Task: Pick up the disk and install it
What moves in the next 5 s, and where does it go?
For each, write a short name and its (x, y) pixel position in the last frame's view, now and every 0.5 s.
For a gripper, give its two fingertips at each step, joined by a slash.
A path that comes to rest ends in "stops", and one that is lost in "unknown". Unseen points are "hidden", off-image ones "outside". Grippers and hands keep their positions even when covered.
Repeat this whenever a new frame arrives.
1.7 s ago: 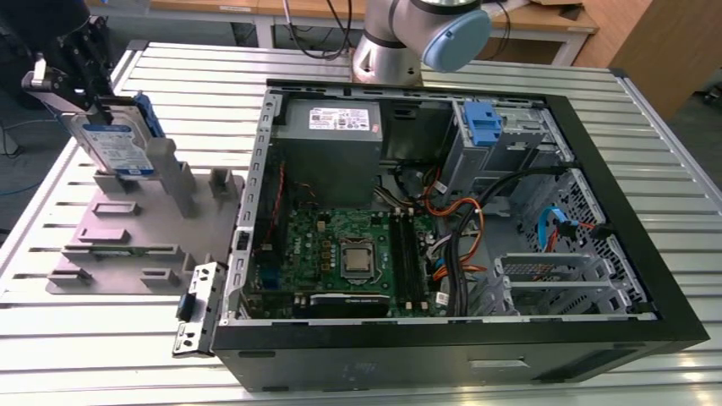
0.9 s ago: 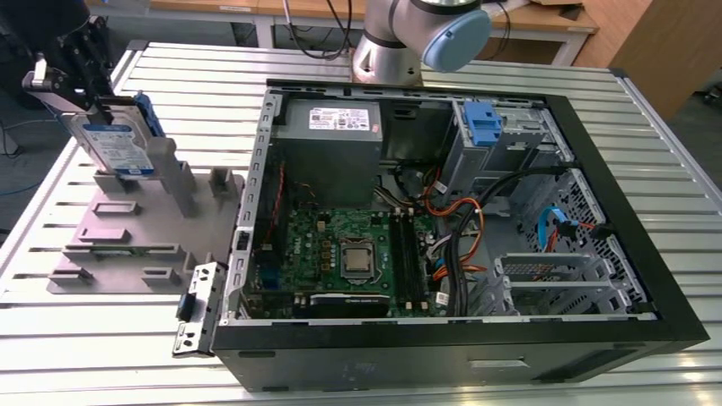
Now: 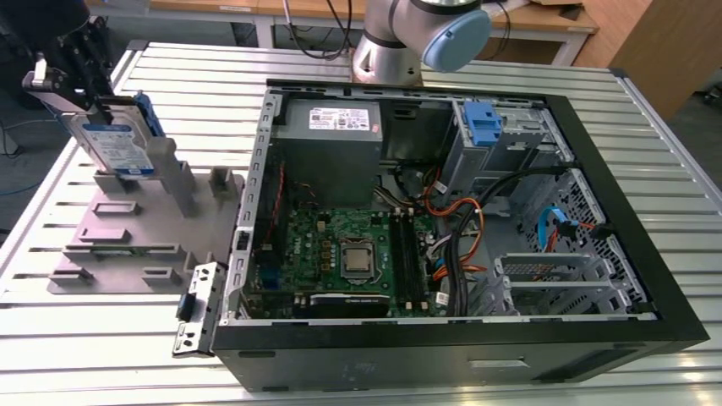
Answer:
hard disk in blue caddy: (118, 143) (118, 143) (118, 142) (117, 139) (115, 136) (112, 127) (106, 117) (102, 110) (99, 106) stops
black robot gripper: (100, 123)/(105, 112) (100, 123)/(105, 112) (100, 122)/(104, 110) (98, 119)/(102, 107) (96, 116)/(101, 104) (91, 107)/(96, 96) (84, 96)/(89, 85) (80, 89)/(84, 78) (77, 85)/(81, 73) stops

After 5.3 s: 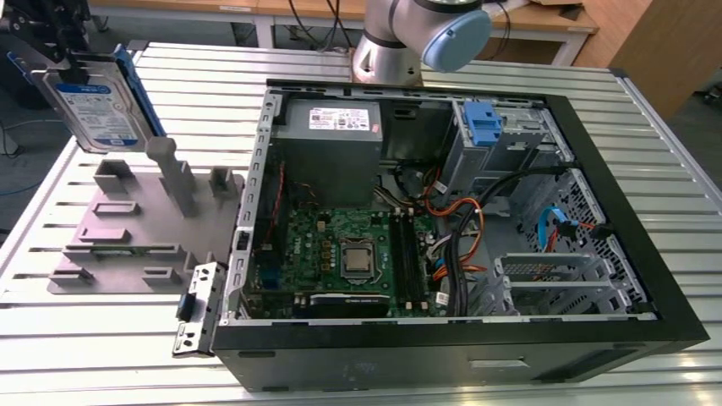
hard disk in blue caddy: (98, 105) (93, 96) (88, 86) (81, 72) (73, 57) (65, 42) (57, 28) (51, 16) (49, 12) stops
black robot gripper: (76, 82)/(80, 71) (69, 72)/(74, 61) (62, 61)/(67, 50) (51, 43)/(56, 32) (39, 22)/(45, 12) outside outside outside outside outside outside

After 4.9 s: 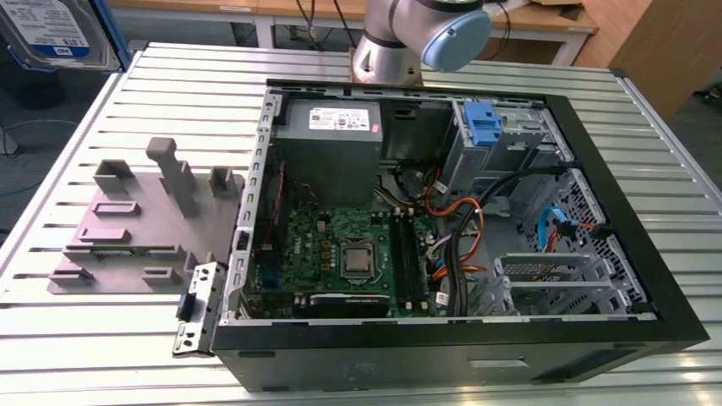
hard disk in blue caddy: (47, 9) (49, 9) (57, 9) (67, 9) (68, 9) (70, 9) (71, 9) (72, 9) (73, 9) (78, 10) (83, 10)

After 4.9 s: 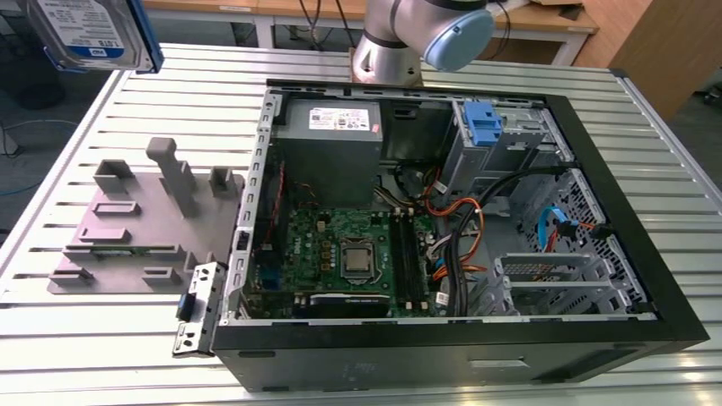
hard disk in blue caddy: (82, 10) (87, 10) (89, 10) (90, 10) (93, 10) (96, 10) (100, 10) (104, 10) (109, 10) (114, 10) (118, 10)

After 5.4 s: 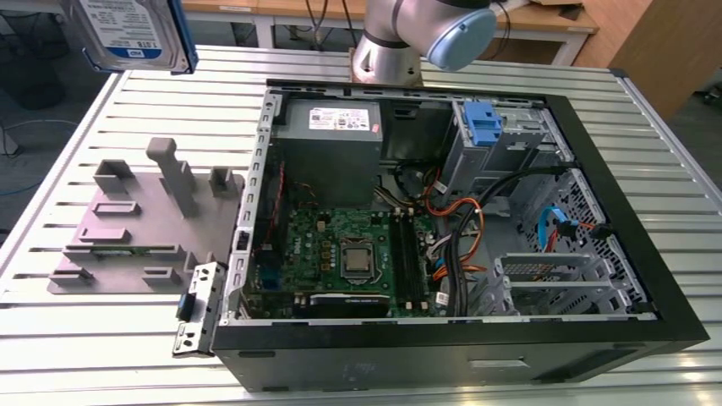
hard disk in blue caddy: (122, 10) (123, 10) (124, 10) (126, 10) (134, 11) (143, 11) (150, 11) (155, 11) (158, 11) stops

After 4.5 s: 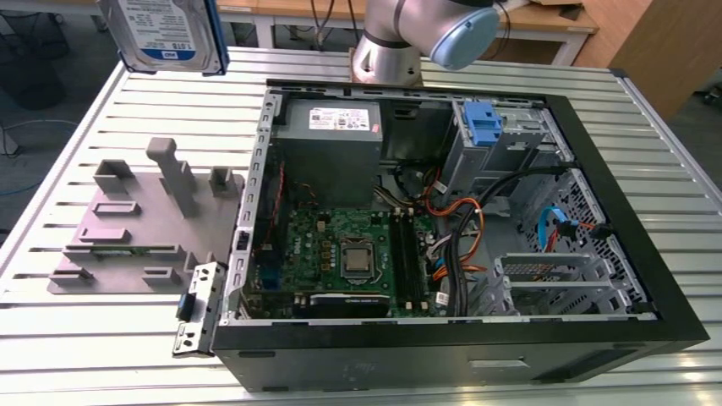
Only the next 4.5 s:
hard disk in blue caddy: (159, 11) (161, 11) (164, 11) (174, 11) (184, 12) (195, 12) (207, 12) (220, 12) (230, 12) (237, 12)

